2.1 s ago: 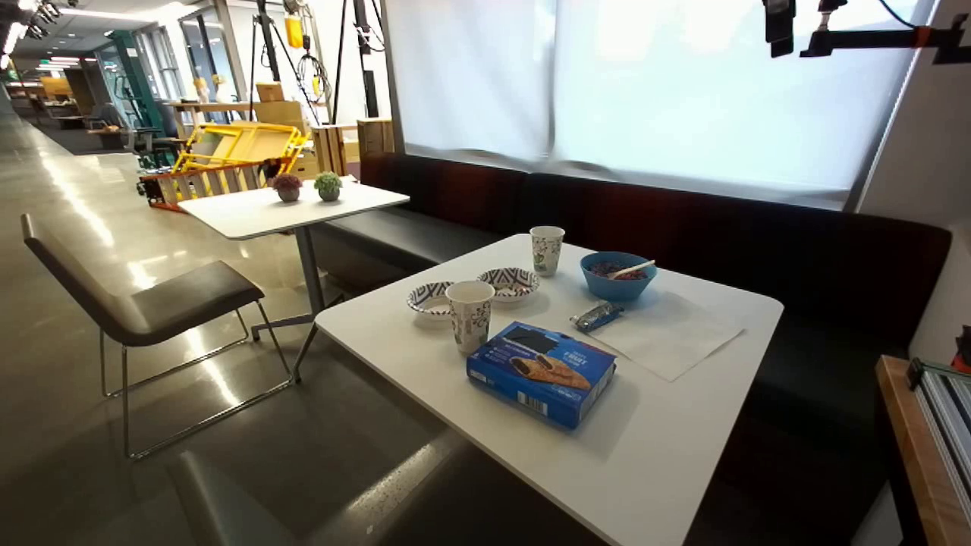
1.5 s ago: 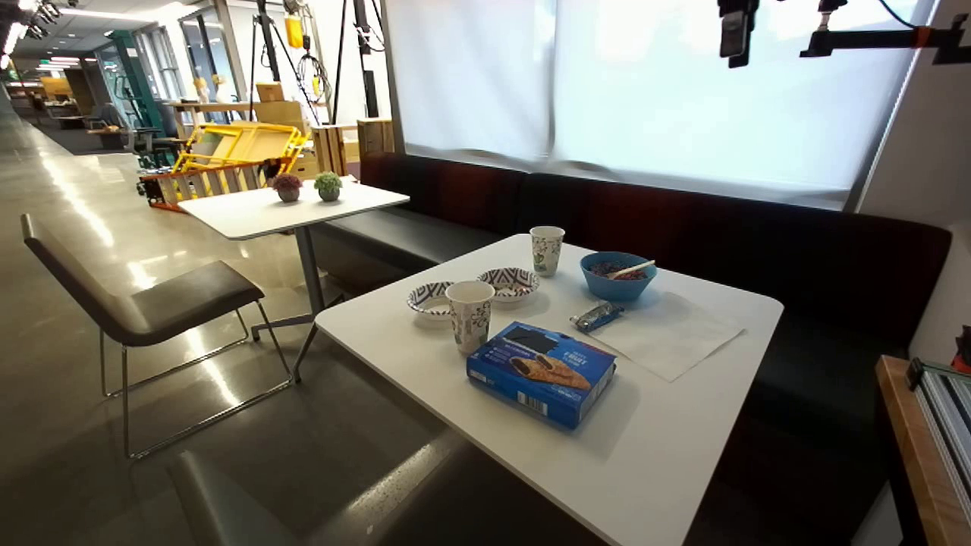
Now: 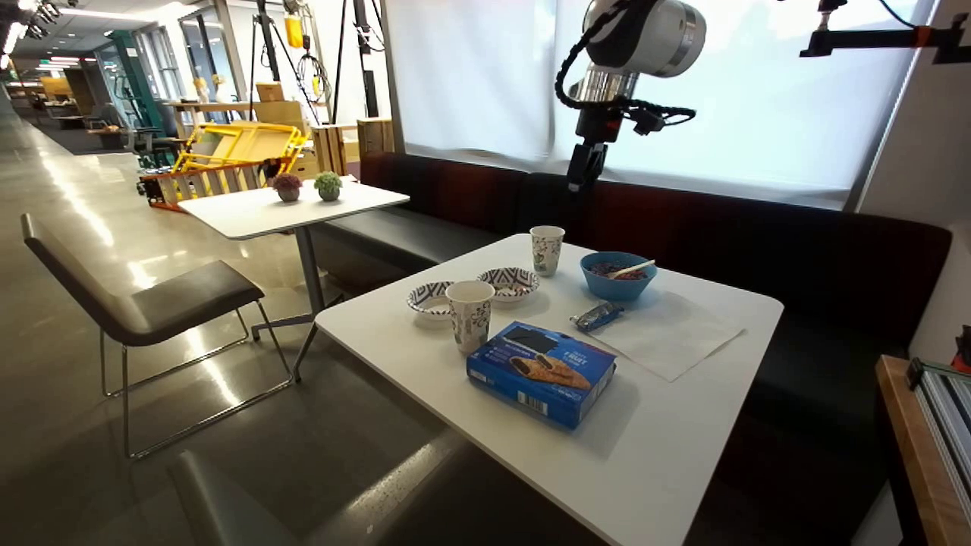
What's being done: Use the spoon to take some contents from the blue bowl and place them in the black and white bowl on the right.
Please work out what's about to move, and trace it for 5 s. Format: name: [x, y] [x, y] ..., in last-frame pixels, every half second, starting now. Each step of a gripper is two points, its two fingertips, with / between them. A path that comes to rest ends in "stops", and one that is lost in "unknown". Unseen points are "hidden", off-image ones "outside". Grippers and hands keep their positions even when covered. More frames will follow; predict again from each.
gripper: [585, 197]/[573, 204] [604, 217]/[592, 228] [599, 212]/[587, 224] [601, 232]/[591, 248] [613, 247]/[609, 266] [622, 254]/[620, 270] [625, 258]/[624, 273] [627, 266]/[627, 279] [629, 272]/[629, 277] [629, 273]/[629, 276] [636, 270]/[636, 273]

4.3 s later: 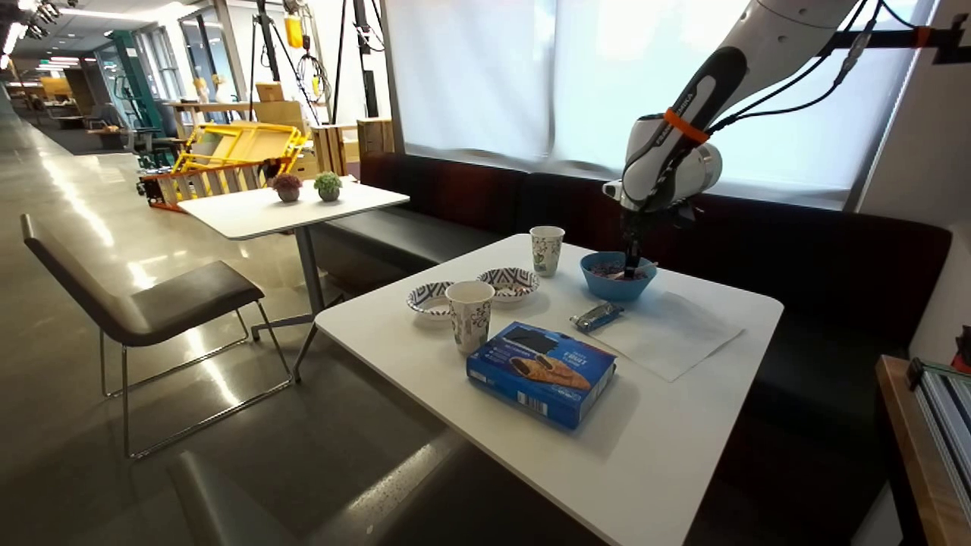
white plastic spoon: [628, 273] [634, 271] [646, 264] [647, 257] [647, 255] [645, 256] [642, 259] [637, 269] [636, 274] stops
gripper: [629, 273]/[629, 276] [633, 272]/[633, 275] [647, 264]/[647, 267] [650, 255]/[650, 259] [651, 247]/[651, 250] [655, 246]/[656, 250] [650, 254]/[651, 258] [641, 266]/[642, 269] [638, 274]/[638, 278] stops

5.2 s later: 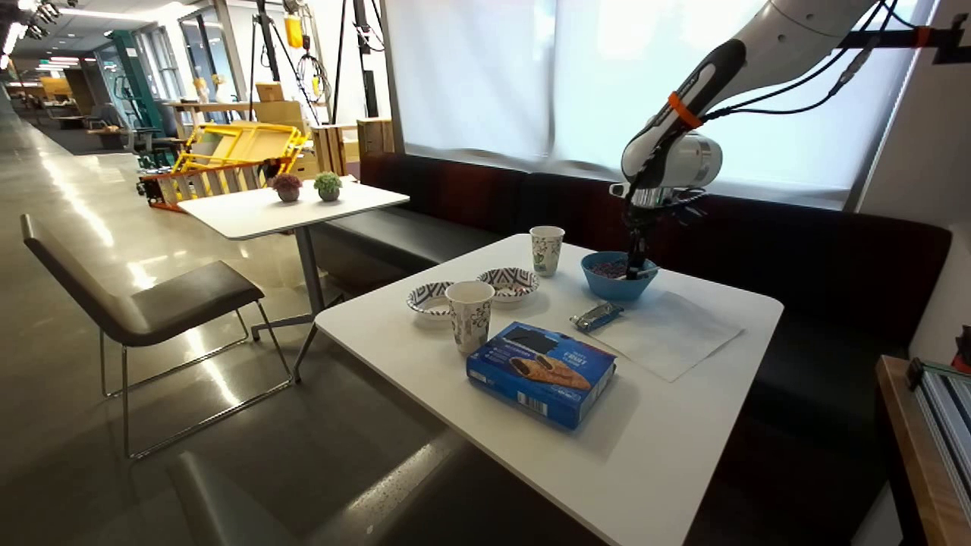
white plastic spoon: [631, 278] [630, 278] [631, 272] [632, 268] [633, 265] [631, 259] [628, 252] [614, 248] [600, 244] [582, 244] [563, 243]
spoonful of red beans: [611, 275] [611, 275] [611, 273] [611, 271] [611, 268] [611, 262] [608, 253] [595, 250] [581, 247] [561, 247] [542, 248]
gripper: [631, 278]/[632, 280] [629, 278]/[630, 280] [633, 273]/[634, 275] [635, 270]/[636, 272] [636, 265]/[638, 267] [635, 260]/[637, 262] [632, 254]/[635, 256] [625, 249]/[627, 251] [607, 245]/[610, 247] [586, 245]/[589, 247] [566, 245]/[568, 247]

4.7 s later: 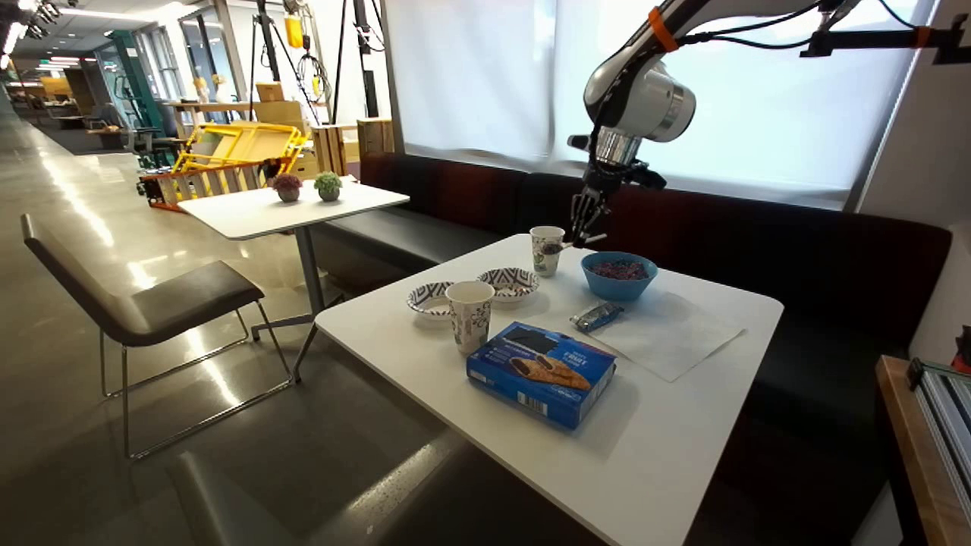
white plastic spoon: [572, 244] [558, 243] [555, 244] [554, 244] [554, 244] [554, 244] [542, 244] [541, 249] [541, 257] stops
spoonful of red beans: [551, 249] [536, 247] [533, 248] [532, 249] [532, 249] [532, 249] [521, 247] [520, 252] [520, 260] stops
gripper: [576, 246]/[578, 248] [561, 245]/[563, 247] [559, 247]/[561, 249] [559, 246]/[561, 248] [559, 246]/[561, 248] [559, 246]/[561, 248] [548, 245]/[549, 248] [546, 250]/[546, 252] [546, 259]/[546, 261] stops

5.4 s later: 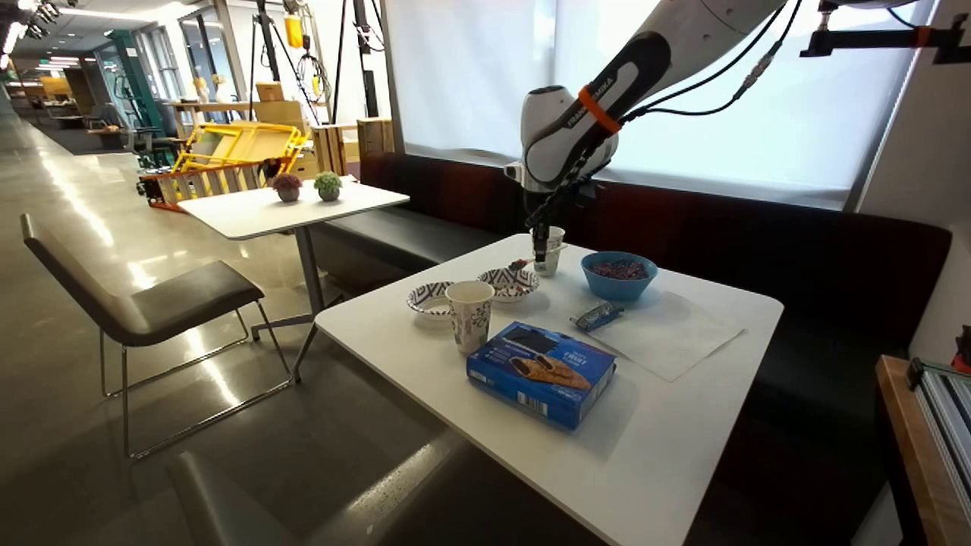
white plastic spoon: [532, 259] [531, 261] [532, 255] [533, 248] [536, 241] [567, 237] [589, 232] [601, 229] [614, 237] [622, 253] [622, 264]
spoonful of red beans: [517, 265] [514, 275] [514, 288] stops
gripper: [541, 257]/[541, 260] [539, 257]/[539, 261] [539, 250]/[539, 255] [532, 237]/[533, 242] [537, 235]/[539, 241] [564, 237]/[565, 242] [604, 222]/[606, 226] [599, 225]/[601, 229] [621, 227]/[623, 230] [625, 251]/[627, 254] [623, 264]/[625, 267]

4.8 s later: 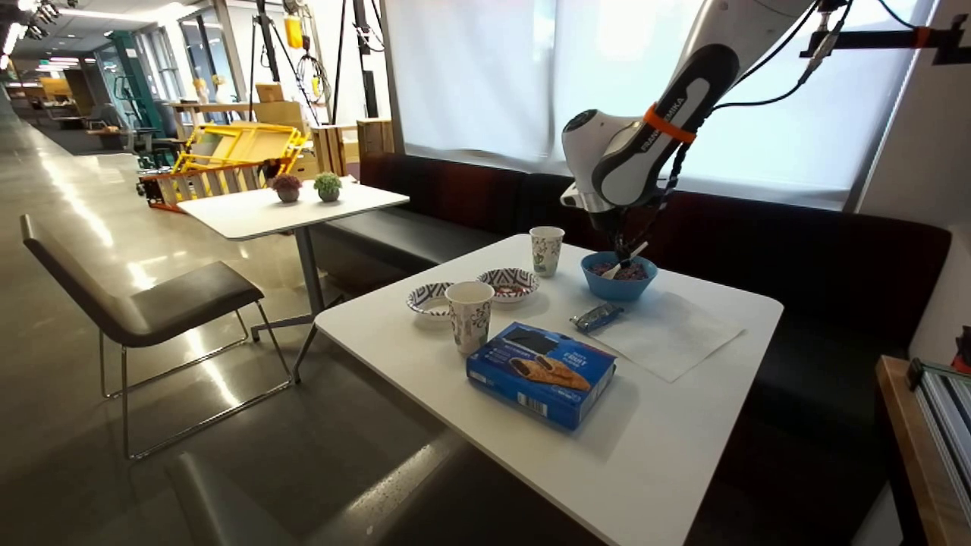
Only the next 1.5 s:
gripper: [624, 261]/[626, 265] [623, 260]/[627, 268] [621, 243]/[636, 260] [641, 234]/[651, 243]

